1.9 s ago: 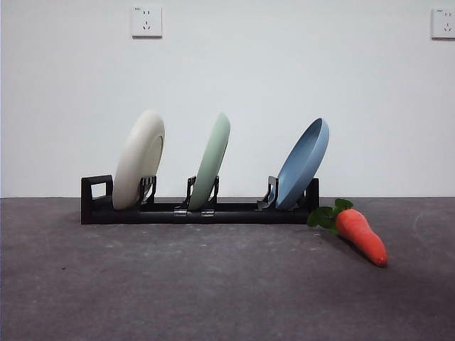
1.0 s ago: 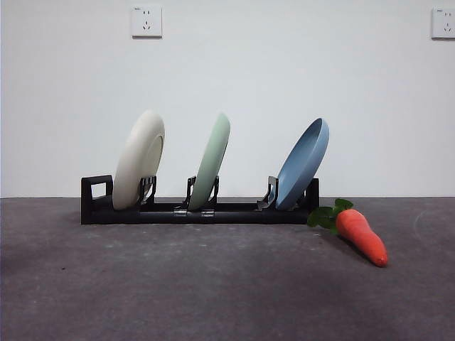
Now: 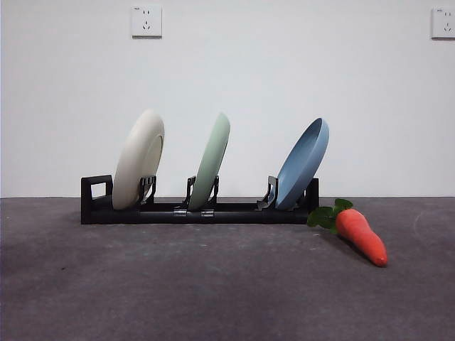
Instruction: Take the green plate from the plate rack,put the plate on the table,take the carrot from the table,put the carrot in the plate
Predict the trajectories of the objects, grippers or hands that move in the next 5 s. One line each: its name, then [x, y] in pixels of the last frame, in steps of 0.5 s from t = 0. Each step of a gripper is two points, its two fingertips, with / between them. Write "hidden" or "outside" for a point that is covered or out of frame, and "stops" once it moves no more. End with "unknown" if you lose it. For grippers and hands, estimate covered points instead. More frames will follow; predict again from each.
green plate: [210, 161] [210, 161] [210, 161] [210, 161] [210, 161] [217, 133] [208, 67] [208, 128] [215, 229] [222, 252] [223, 253]
left gripper: outside outside [198, 99]/[240, 85] [203, 127]/[239, 117] [215, 144]/[232, 141] [225, 110]/[231, 109] [221, 33]/[227, 31] [225, 116]/[230, 121] [223, 236]/[225, 248] [229, 227]/[239, 243] [235, 68]/[277, 85]

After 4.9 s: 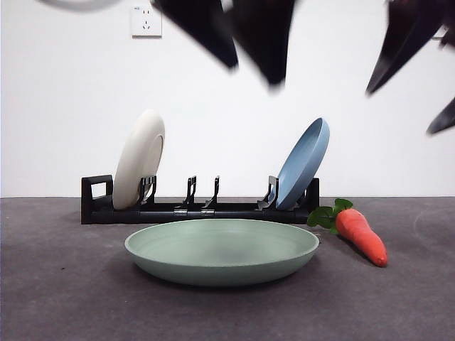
orange carrot with green leaves: [353, 231] [353, 231] [357, 231] [293, 146] [244, 200] [212, 237] stops
right gripper: [368, 94]/[429, 133] [325, 215]/[386, 221] [342, 236]/[373, 234] [276, 153]/[302, 150] [223, 205]/[265, 204] [217, 198]/[276, 208] [269, 122]/[343, 147] outside outside outside outside

